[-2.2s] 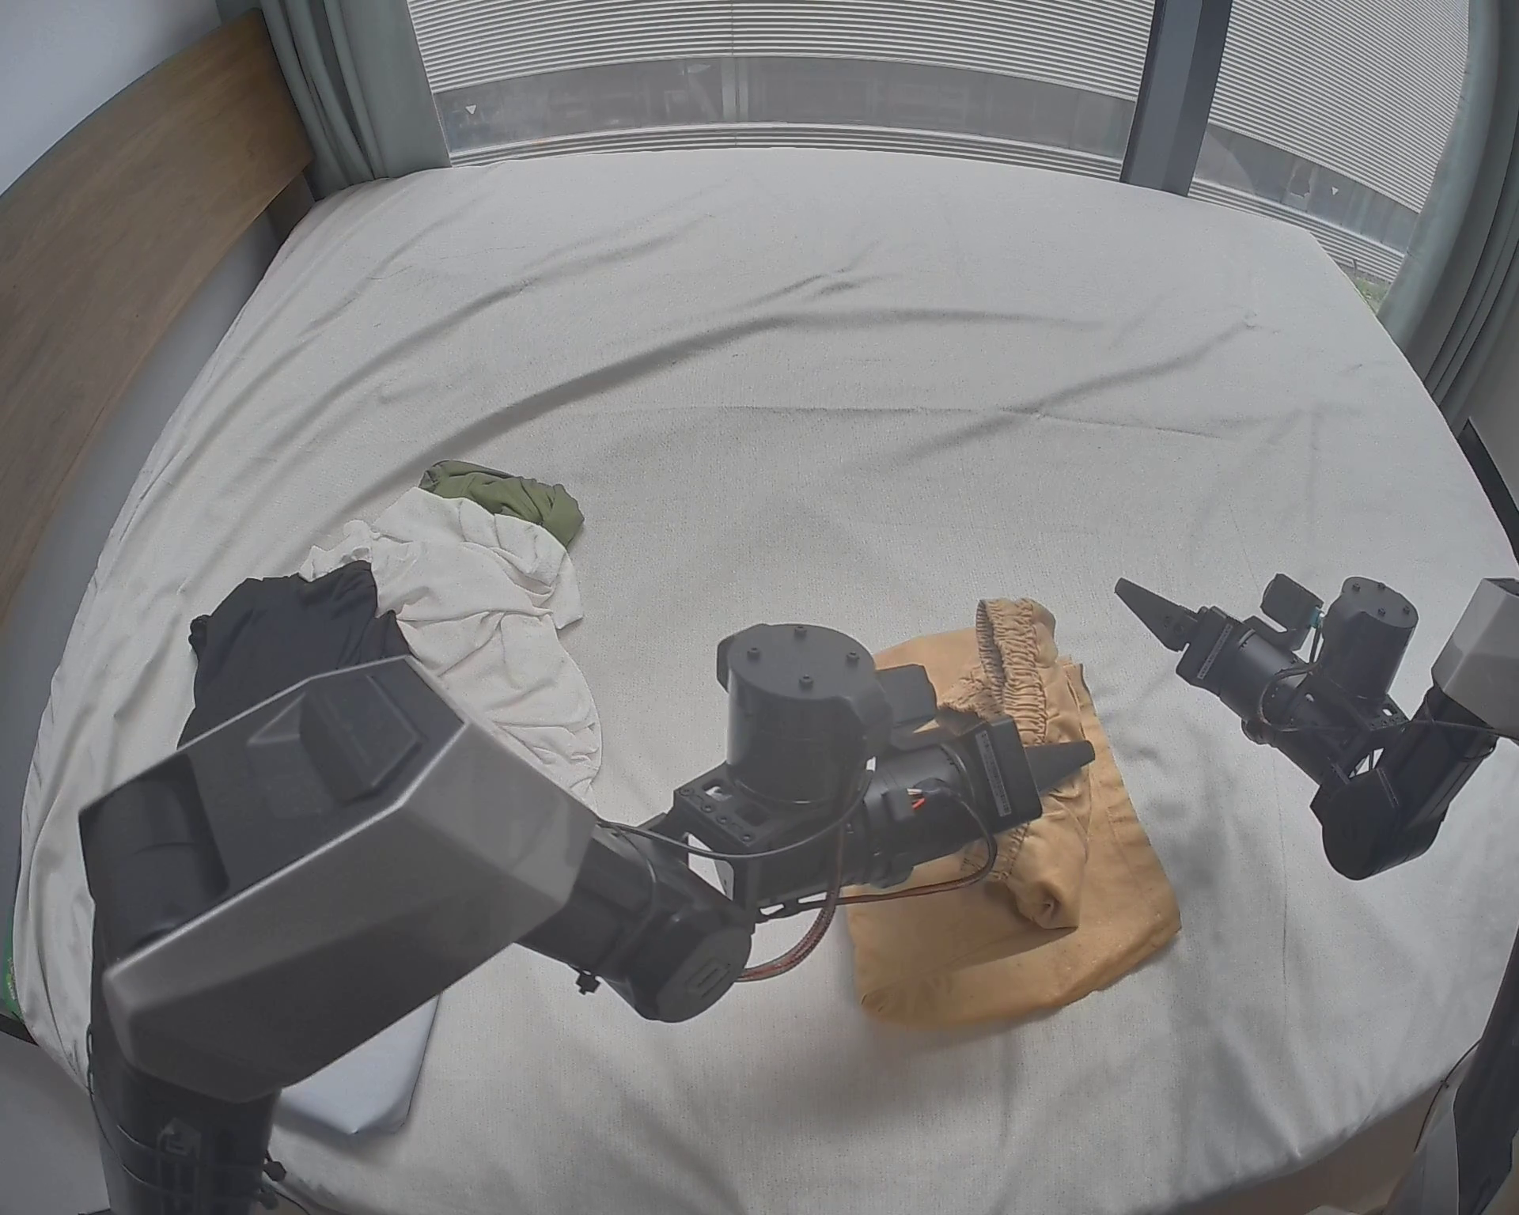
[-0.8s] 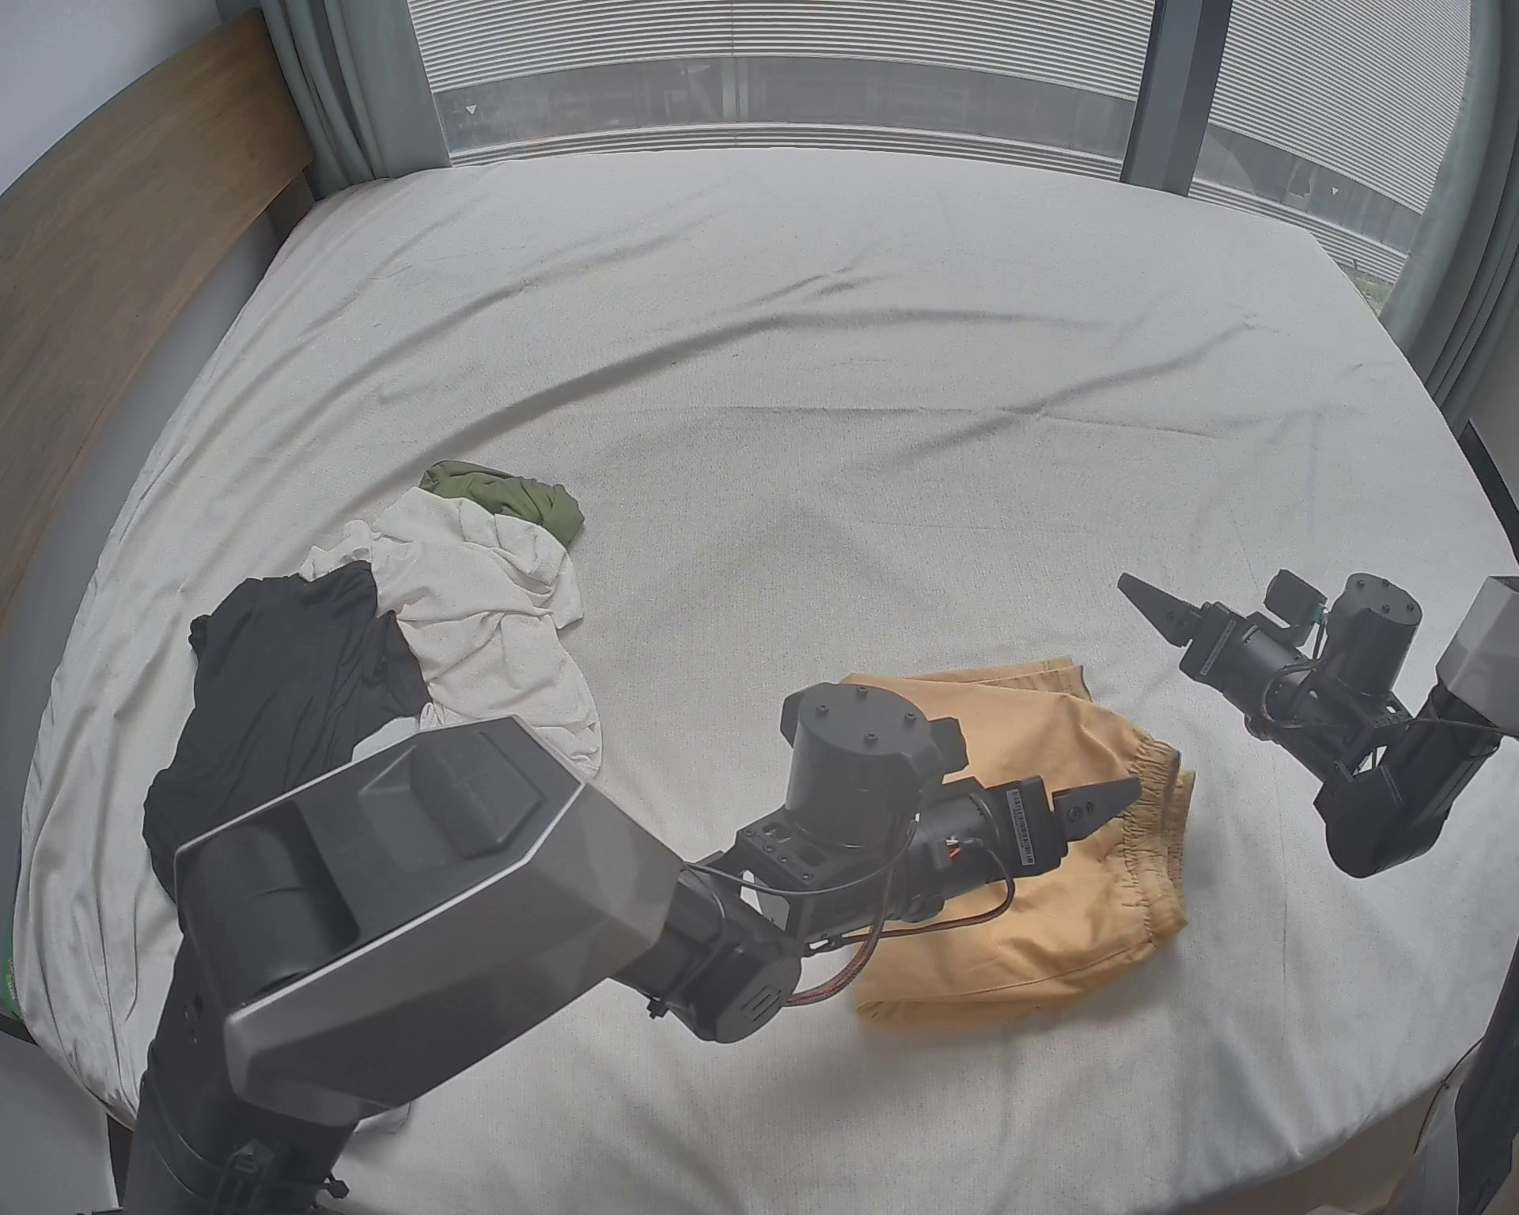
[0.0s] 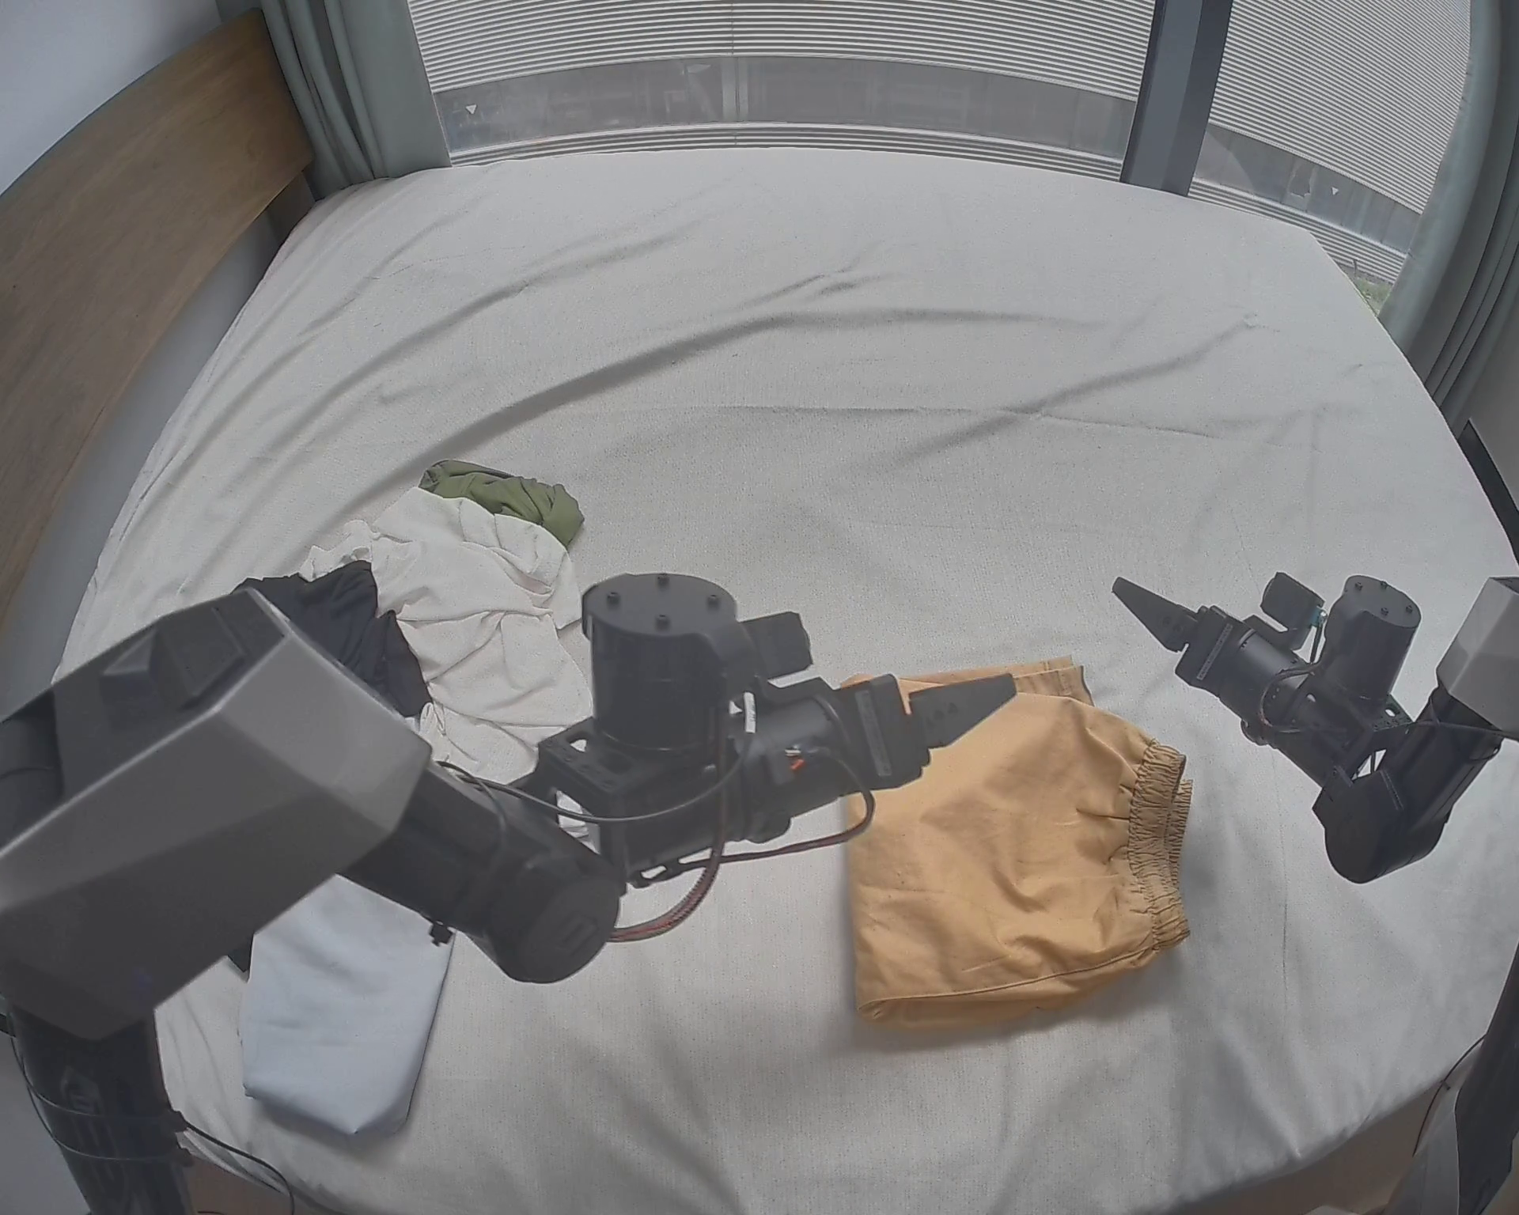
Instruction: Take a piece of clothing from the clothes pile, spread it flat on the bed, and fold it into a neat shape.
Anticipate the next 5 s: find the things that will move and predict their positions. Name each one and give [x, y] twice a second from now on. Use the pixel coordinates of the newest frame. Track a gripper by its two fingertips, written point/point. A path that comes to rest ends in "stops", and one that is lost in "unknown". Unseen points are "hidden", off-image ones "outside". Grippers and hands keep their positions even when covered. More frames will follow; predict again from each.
robot's left gripper: [889, 699]/[998, 674] [667, 580]/[763, 545] [536, 562]/[616, 537] [527, 596]/[604, 580] [551, 639]/[628, 632] [565, 683]/[642, 680] [561, 727]/[638, 726] stops
robot's right gripper: [1121, 578]/[1180, 605] [1112, 585]/[1171, 611] [1109, 590]/[1169, 615] [1113, 614]/[1174, 639] [1116, 661]/[1180, 681] [1122, 742]/[1190, 759] [1130, 832]/[1203, 834] [1118, 866]/[1191, 866] [1092, 896]/[1166, 894] [1058, 913]/[1131, 916] [1049, 897]/[1121, 902]

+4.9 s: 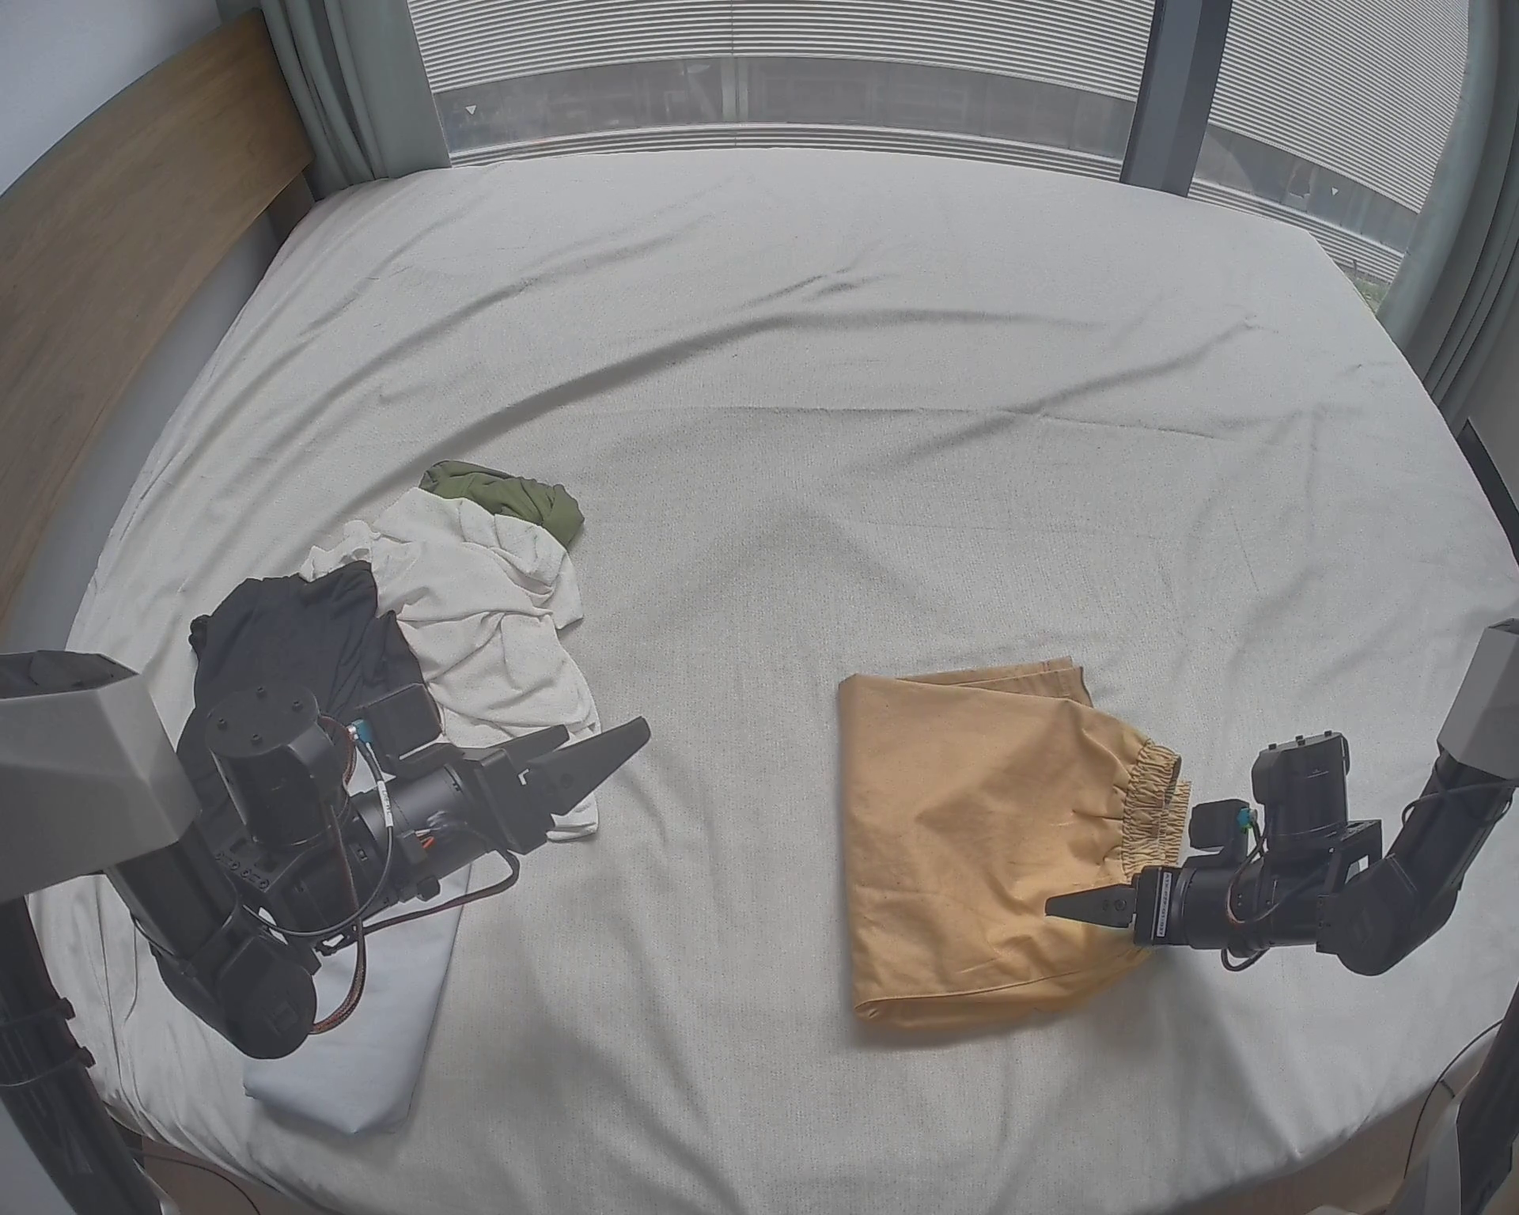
tan trousers: [1004, 845] [1002, 845] [1000, 845] [996, 843] [989, 839] [985, 826] [979, 785] [971, 738] [942, 647] [903, 558] [871, 516]
robot's left gripper: [563, 729]/[641, 728] [565, 729]/[643, 728] [565, 728]/[642, 728] [564, 729]/[642, 727] [562, 724]/[639, 723] [556, 713]/[633, 711] [534, 695]/[612, 696] stops
robot's right gripper: [1049, 898]/[1121, 903] [1049, 878]/[1120, 883] [1079, 880]/[1092, 882] [1068, 860]/[1082, 862] [1062, 826]/[1072, 827] [1058, 810]/[1068, 810] [1044, 777]/[1053, 776] [1039, 677]/[1046, 680] [998, 517]/[1004, 526] [956, 449]/[963, 460] [915, 394]/[923, 406]

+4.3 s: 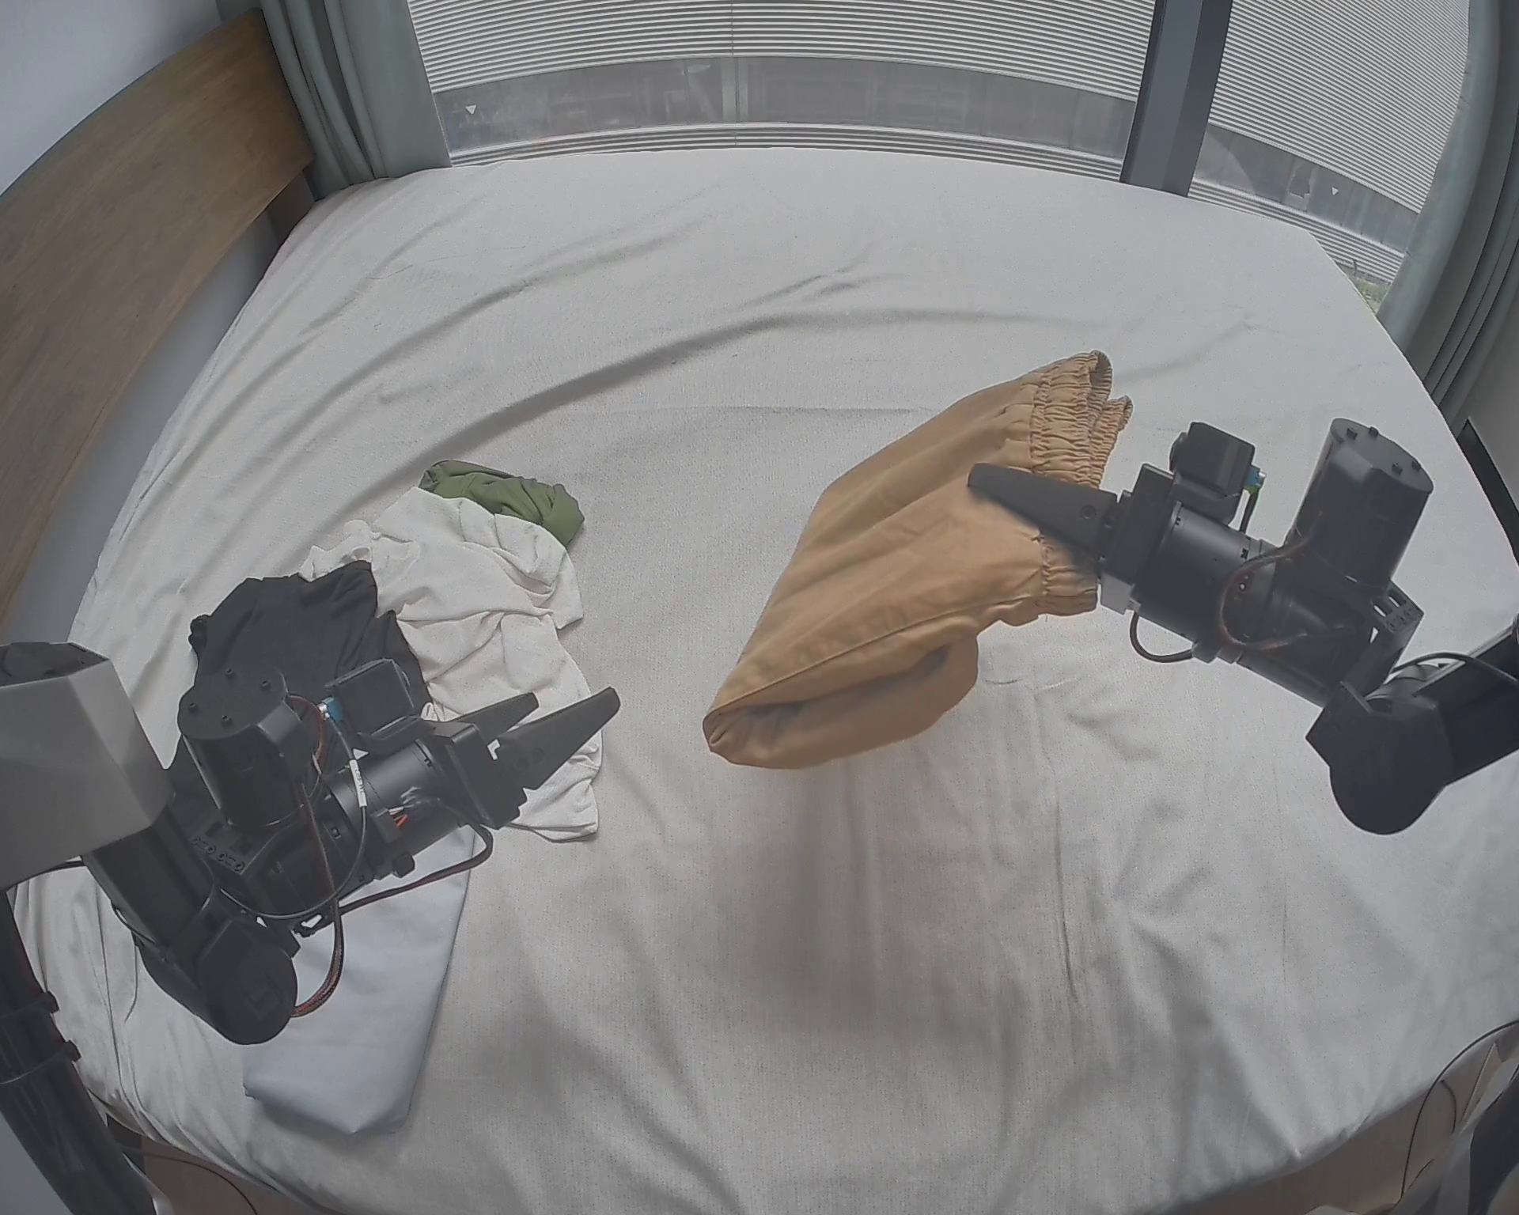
tan trousers: [916, 574] [884, 532] [852, 490] [819, 466] [799, 500] [811, 556] [827, 571] [834, 580] stops
robot's left gripper: [533, 698]/[610, 699] [531, 697]/[609, 698] [527, 698]/[604, 699] [521, 698]/[597, 698] [522, 701]/[597, 702] [521, 699]/[596, 699] [521, 695]/[597, 695] [517, 686]/[592, 686] [511, 668]/[585, 672] [474, 667]/[543, 689] [371, 746]/[418, 801]
robot's right gripper: [973, 461]/[979, 472] [932, 407]/[939, 419] [886, 383]/[895, 395] [851, 323]/[860, 335] [841, 470]/[851, 479] [881, 542]/[892, 549] [884, 557]/[936, 581] [920, 627]/[987, 652] [999, 602]/[1064, 626] [1111, 566]/[1162, 579] [1341, 600]/[1348, 602]

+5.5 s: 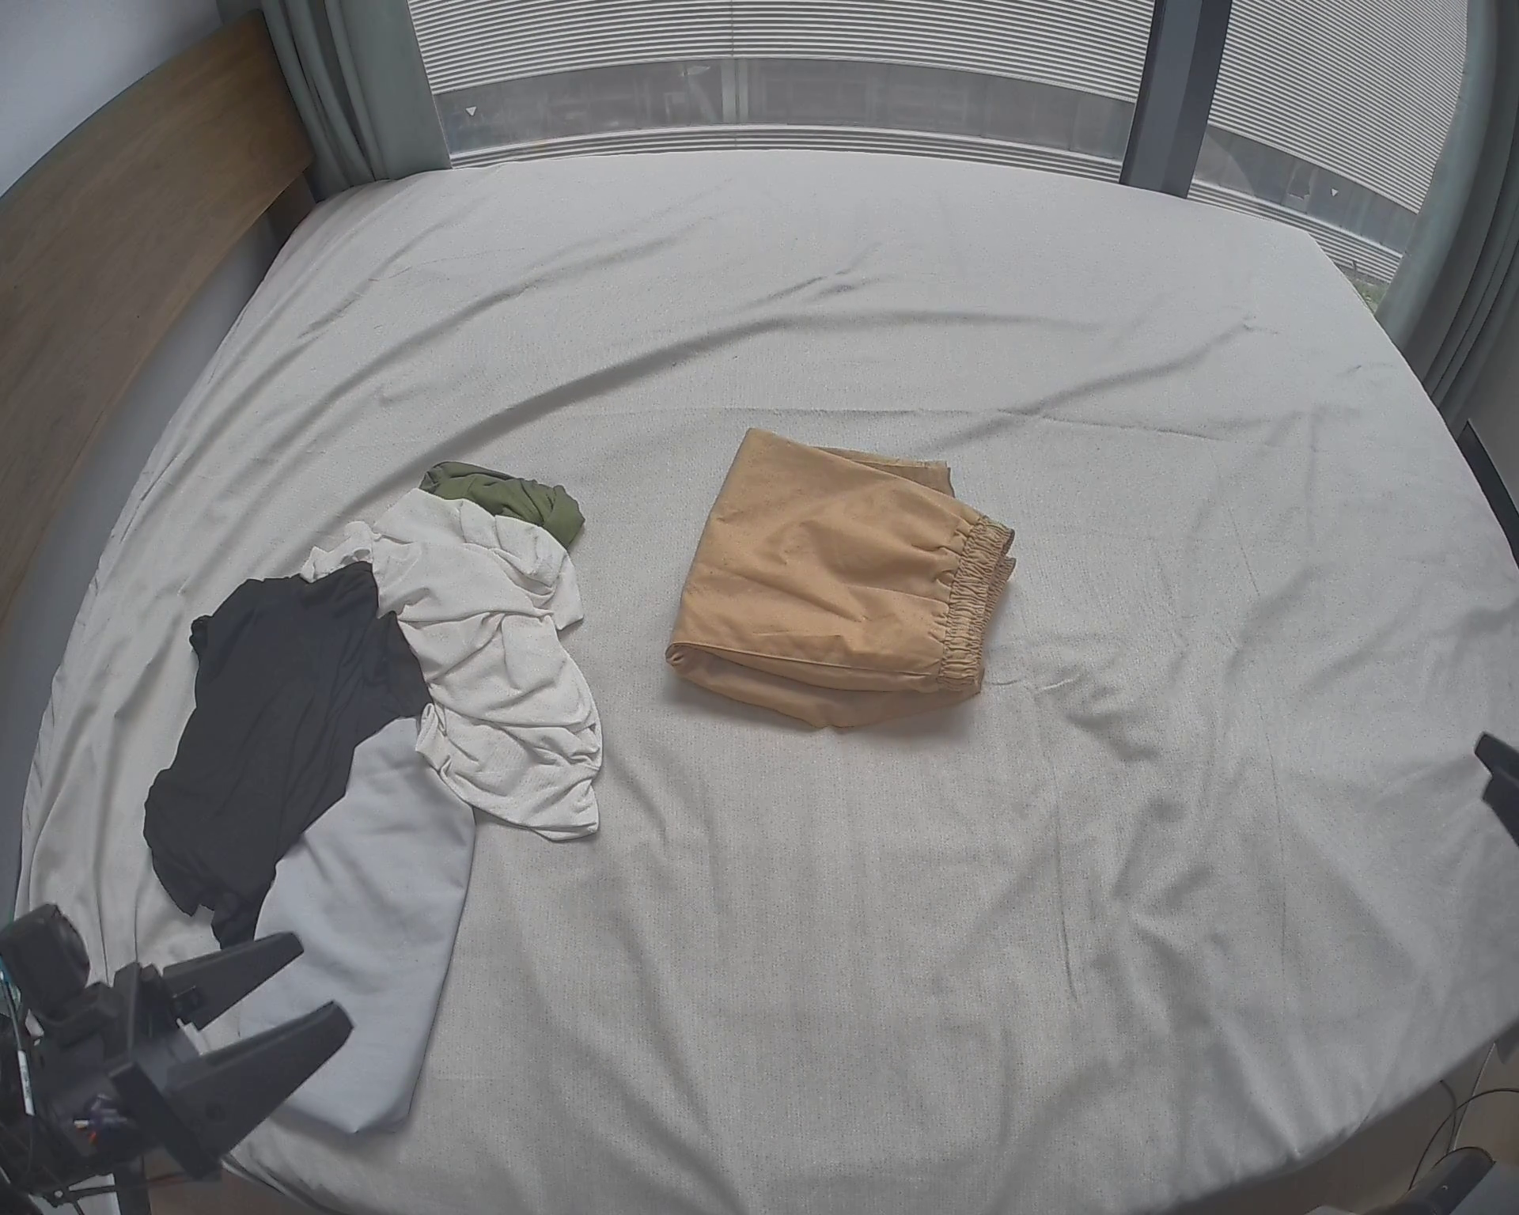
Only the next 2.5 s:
robot's left gripper: [284, 951]/[327, 1030] [164, 1014]/[218, 1120] [97, 1014]/[196, 1095] [70, 1016]/[177, 1074] stops
robot's right gripper: [1509, 792]/[1498, 750] [1435, 1027]/[1489, 954] [1451, 995]/outside [1446, 1000]/[1517, 954] [1424, 1024]/[1505, 958] [1435, 1011]/[1513, 957]

